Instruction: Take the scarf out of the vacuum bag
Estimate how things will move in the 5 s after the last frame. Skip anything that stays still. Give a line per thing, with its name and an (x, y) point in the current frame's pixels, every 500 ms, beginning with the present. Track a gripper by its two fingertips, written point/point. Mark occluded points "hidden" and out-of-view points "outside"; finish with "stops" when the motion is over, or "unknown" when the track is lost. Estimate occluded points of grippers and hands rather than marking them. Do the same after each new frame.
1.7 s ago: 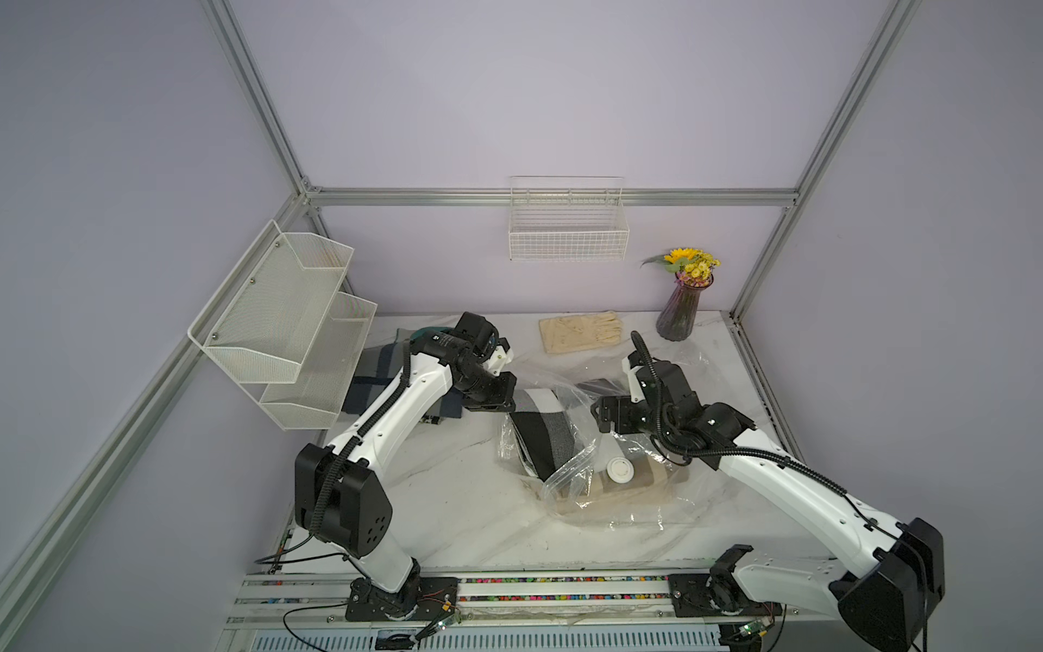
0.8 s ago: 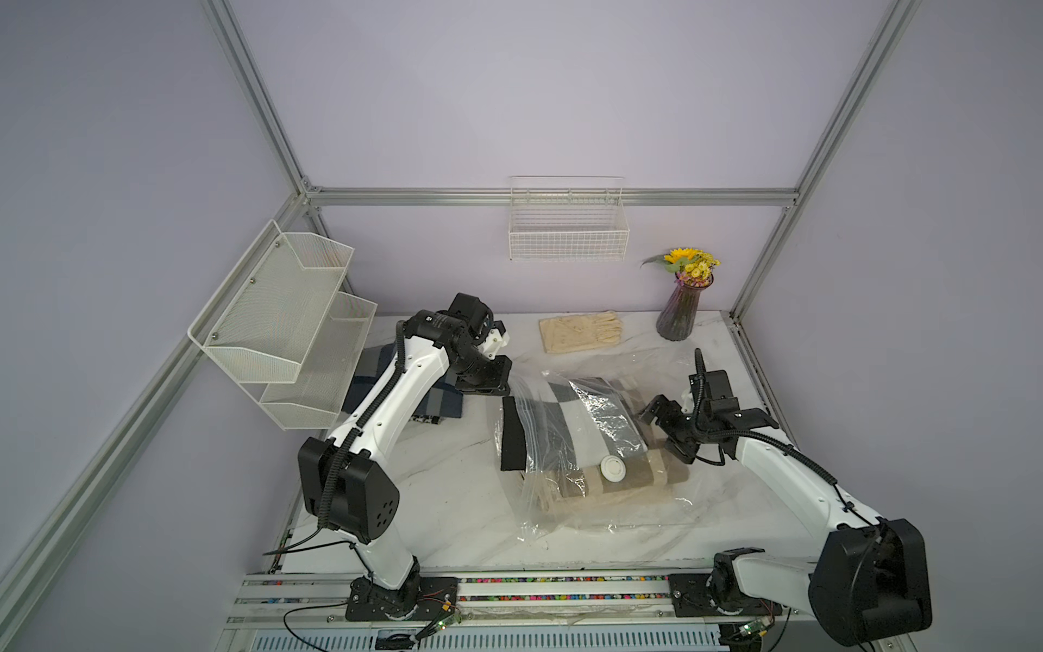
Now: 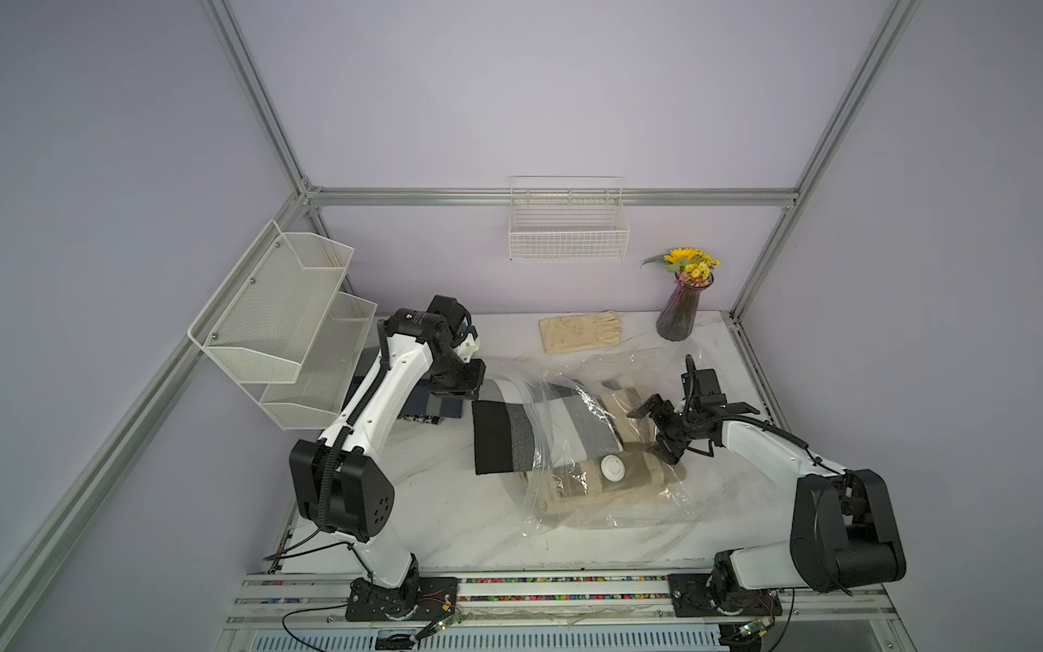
black, grey and white checked scarf: (546, 425) (511, 423) (479, 417) (450, 413) (440, 408) (430, 401) (422, 390) stops
robot's left gripper: (476, 397)/(477, 397) (440, 394)/(442, 394) (420, 384)/(422, 384) (394, 368)/(396, 368) (393, 352)/(395, 353) (370, 347)/(372, 347) (371, 327)/(373, 326) (368, 325)/(386, 319) (366, 319)/(407, 303) (396, 329)/(434, 308) (437, 404)/(471, 382)
robot's right gripper: (630, 416)/(650, 450) (628, 412)/(646, 445) (625, 406)/(642, 440) (626, 405)/(643, 438) (628, 404)/(644, 438) (628, 404)/(645, 438) (630, 404)/(646, 438) (634, 403)/(650, 437) (650, 403)/(670, 436) (610, 378)/(642, 389) (489, 483)/(533, 456)

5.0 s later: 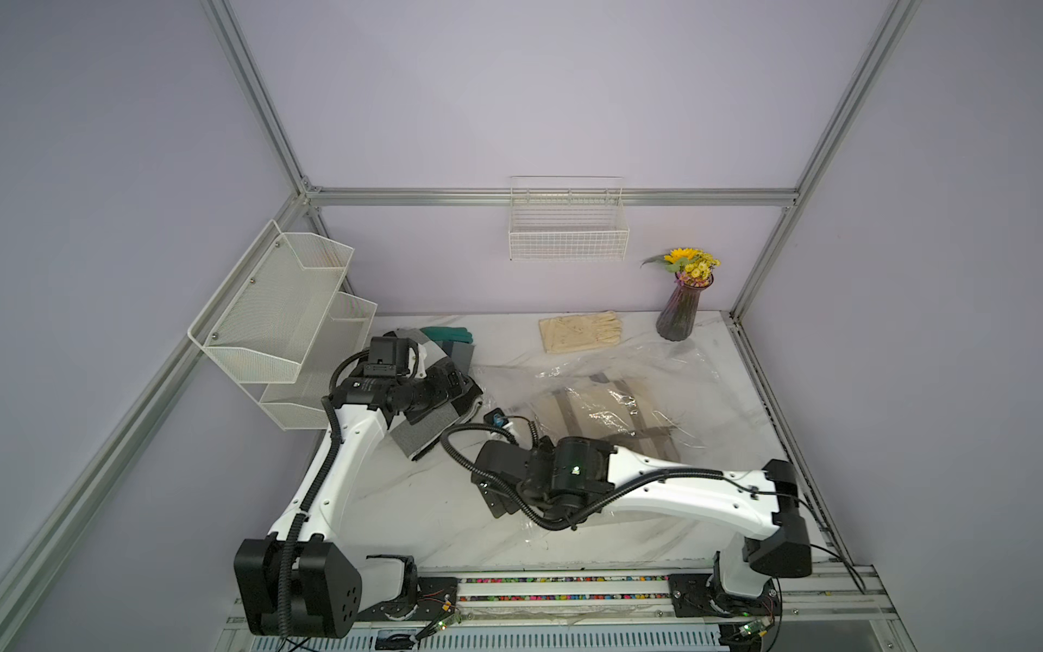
clear plastic vacuum bag: (600, 438) (602, 436) (611, 434) (633, 430) (644, 428) stops
tan and brown plaid scarf: (601, 437) (601, 437) (601, 437) (624, 428) (639, 422) stops
cream folded scarf: (588, 450) (588, 450) (589, 448) (612, 440) (627, 435) stops
robot's left gripper: (437, 404)/(471, 382) (441, 416)/(473, 393) (447, 412)/(477, 389) (501, 418)/(534, 404) (543, 417)/(575, 409) (572, 426)/(599, 418) (573, 425)/(600, 416) (570, 426)/(597, 417) (575, 425)/(599, 417) (588, 412)/(608, 405) (587, 419)/(604, 413)
robot's right gripper: (489, 483)/(533, 456) (535, 462)/(549, 455) (606, 434)/(612, 432) (653, 412)/(659, 413) (648, 396)/(654, 396) (623, 401)/(629, 401) (578, 419)/(603, 410) (602, 426)/(616, 420) (613, 417)/(615, 416) (621, 419)/(622, 419) (624, 417)/(625, 416)

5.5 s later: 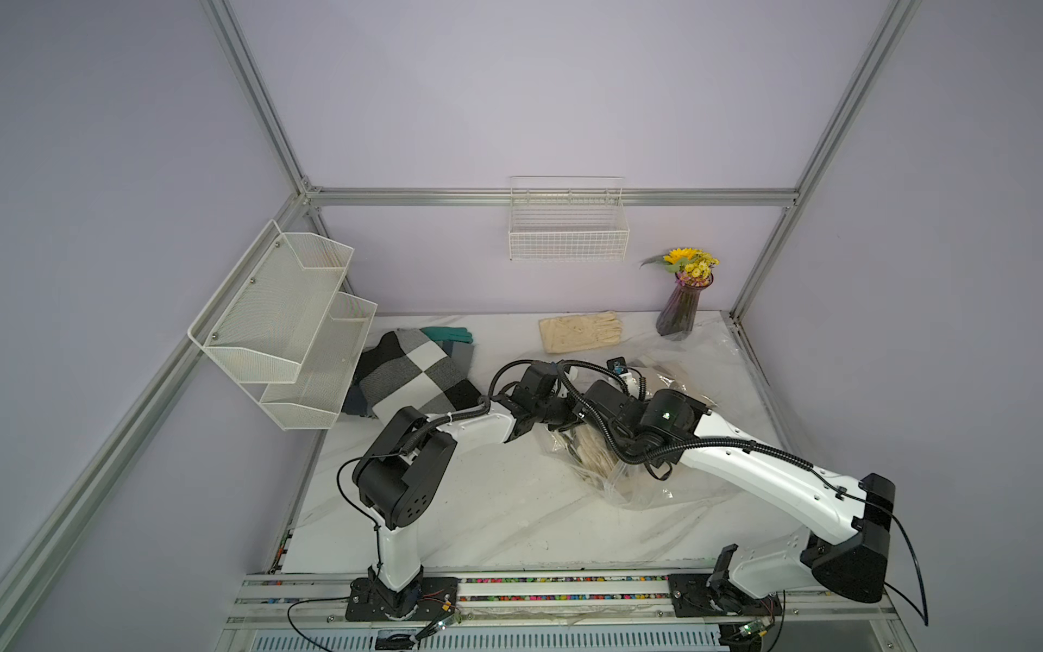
tan and brown plaid scarf: (639, 422) (639, 422) (639, 422) (639, 422) (639, 422) (639, 422) (639, 422) (638, 422) (632, 422) (624, 421) (613, 420)
robot's left gripper: (589, 419)/(606, 413) (588, 422)/(605, 416) (591, 422)/(608, 416) (595, 418)/(609, 412) (602, 415)/(608, 413) (609, 407)/(611, 406) (610, 401)/(611, 401) (609, 402)/(611, 402) (599, 412)/(601, 412) (583, 421)/(585, 420) (561, 416)/(563, 415)

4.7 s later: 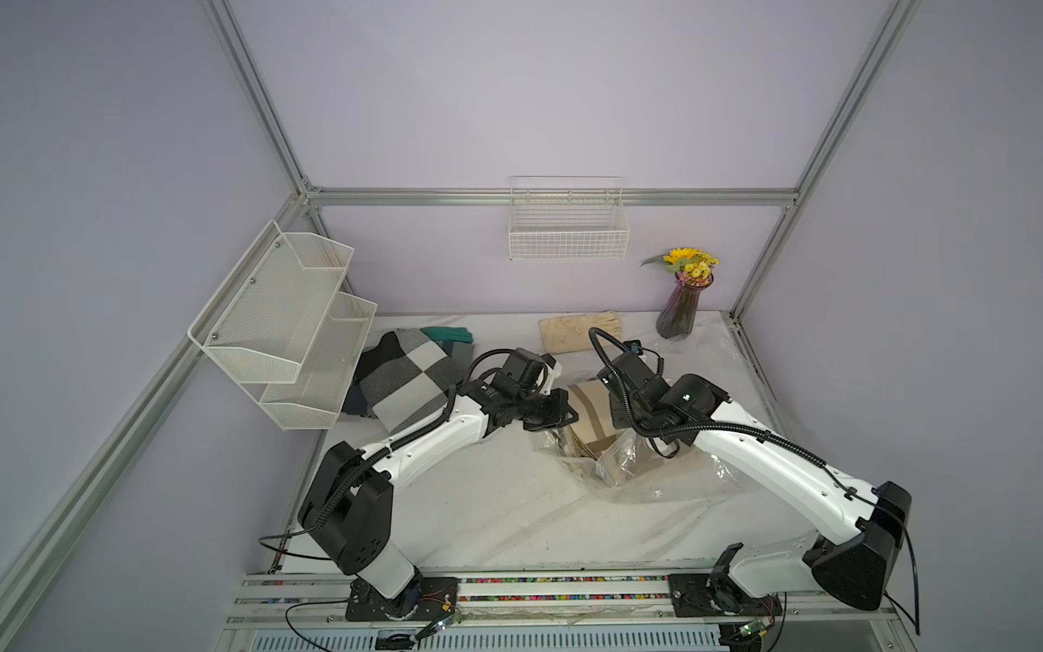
tan and brown plaid scarf: (621, 421) (608, 419) (599, 419) (585, 418) (559, 420) (520, 428) (481, 434) (447, 430) (426, 421) (419, 404) (417, 402)
robot's left gripper: (575, 418)/(577, 418) (554, 418)/(556, 418) (544, 410)/(546, 410) (526, 405)/(528, 405) (491, 411)/(494, 410) (453, 414)/(456, 413) (423, 417)/(426, 417) (400, 404)/(403, 404) (381, 384)/(384, 386) (381, 356)/(383, 357) (393, 347)/(395, 348)

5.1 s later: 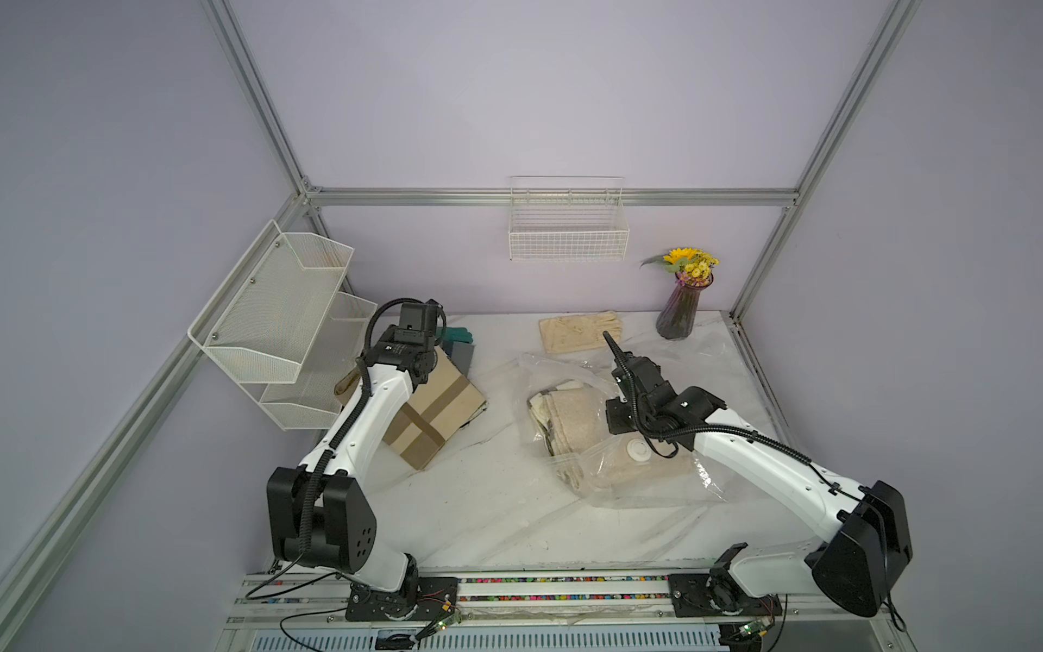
robot's left gripper: (394, 346)/(396, 347) (390, 341)/(393, 342) (388, 344)/(389, 346) (372, 327)/(399, 347) (371, 326)/(399, 347) (373, 333)/(402, 352) (377, 315)/(406, 334) (387, 285)/(431, 298) (432, 340)/(477, 339) (512, 404)/(542, 396) (542, 423)/(563, 411)
robot's right gripper: (616, 411)/(617, 411) (617, 412)/(618, 411) (612, 413)/(613, 413) (611, 413)/(613, 413) (611, 413)/(612, 413) (611, 413)/(612, 413) (611, 413)/(612, 413) (608, 412)/(609, 412) (600, 413)/(601, 412) (598, 419)/(599, 419) (600, 435)/(601, 434)

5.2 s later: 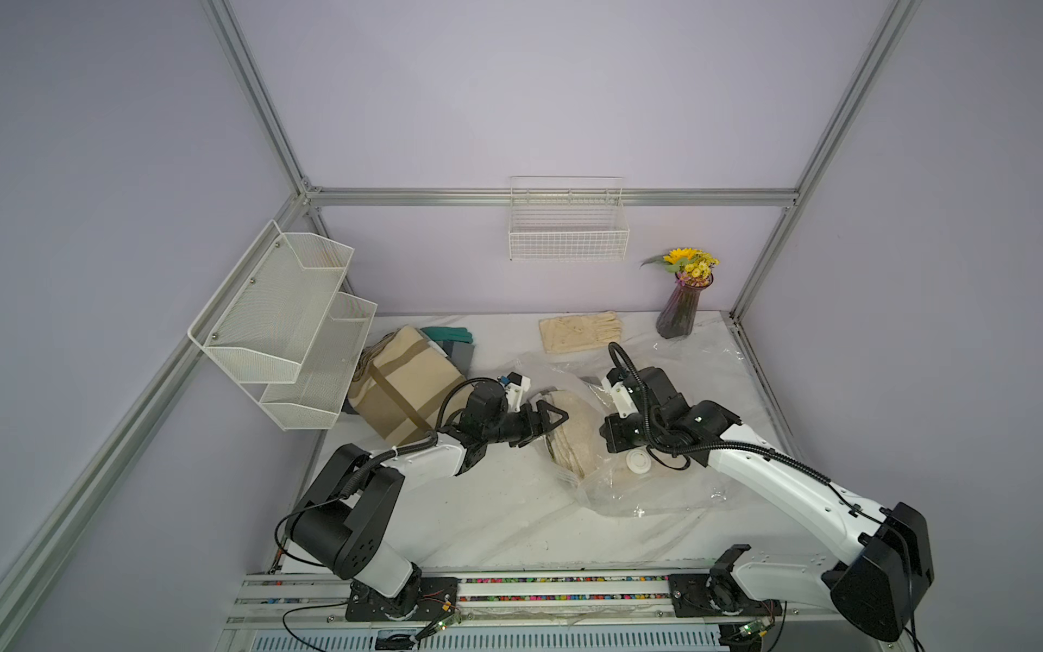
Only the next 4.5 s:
robot's left gripper: (548, 428)/(568, 417) (557, 433)/(577, 422) (552, 435)/(576, 427) (563, 427)/(584, 420) (558, 431)/(580, 426) (552, 432)/(575, 427) (554, 437)/(575, 433) (570, 430)/(589, 427) (568, 437)/(589, 434) (564, 421)/(588, 419)

